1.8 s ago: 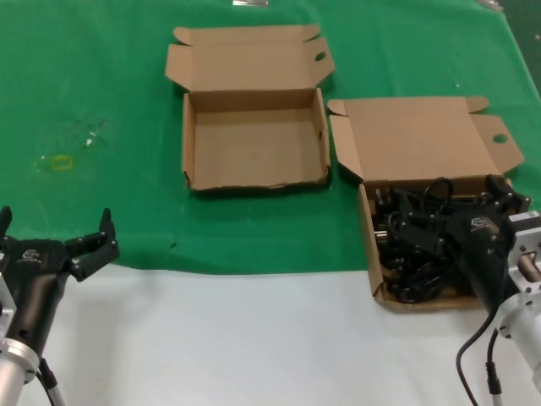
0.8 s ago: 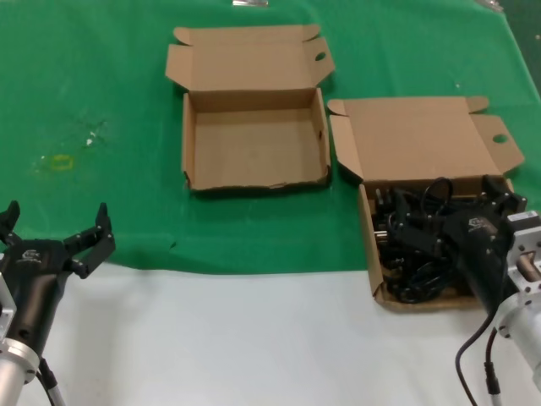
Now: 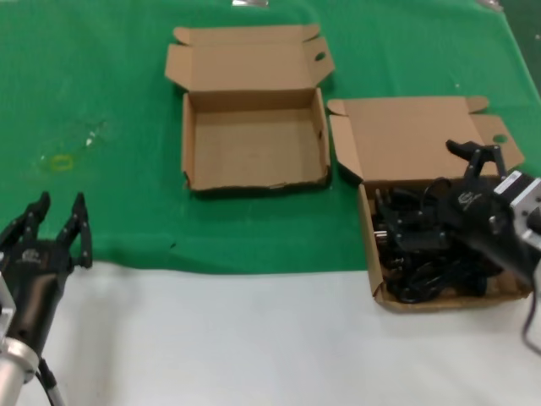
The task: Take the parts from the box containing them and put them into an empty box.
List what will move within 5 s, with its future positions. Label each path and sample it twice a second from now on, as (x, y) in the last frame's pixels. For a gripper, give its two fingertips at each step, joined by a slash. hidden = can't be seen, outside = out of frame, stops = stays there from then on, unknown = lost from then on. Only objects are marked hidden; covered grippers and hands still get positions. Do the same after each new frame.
black bundled power cable: (439, 222) (439, 222) (439, 222) (439, 222) (439, 222) (439, 220) (436, 216) (424, 196) (379, 156) (322, 131) (295, 126)
robot's left gripper: (38, 203)/(76, 202) (51, 201)/(65, 201) (55, 201)/(61, 200) stops
robot's right gripper: (385, 205)/(450, 146) (413, 247)/(438, 163) (453, 260)/(440, 175) (463, 262)/(445, 181) (452, 252)/(438, 184) (453, 247)/(442, 199) (447, 235)/(443, 216) (439, 211)/(437, 199) (394, 166)/(393, 153) (311, 133)/(311, 120) (261, 126)/(262, 114)

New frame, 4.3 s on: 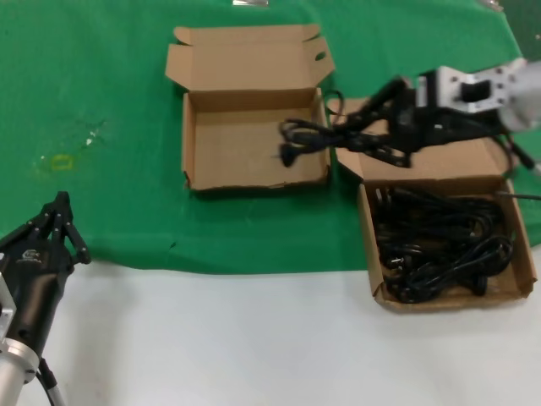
black bundled power cable: (333, 133) (306, 128) (279, 123) (259, 121) (262, 134) (265, 145) stops
robot's left gripper: (55, 201)/(61, 200) (55, 201)/(61, 200) (55, 201)/(61, 200) (55, 201)/(61, 200) (55, 201)/(61, 200) (55, 201)/(61, 200) (52, 201)/(64, 201) (41, 203)/(74, 202) (19, 209)/(92, 207) (8, 213)/(99, 211) (4, 215)/(102, 213)
robot's right gripper: (343, 143)/(342, 130) (276, 127)/(277, 115) (254, 128)/(255, 117) (259, 128)/(260, 117) (259, 129)/(260, 116) (261, 134)/(262, 108) (265, 150)/(271, 97) (279, 167)/(305, 104) (304, 179)/(350, 122) (339, 187)/(401, 143) (380, 194)/(456, 165)

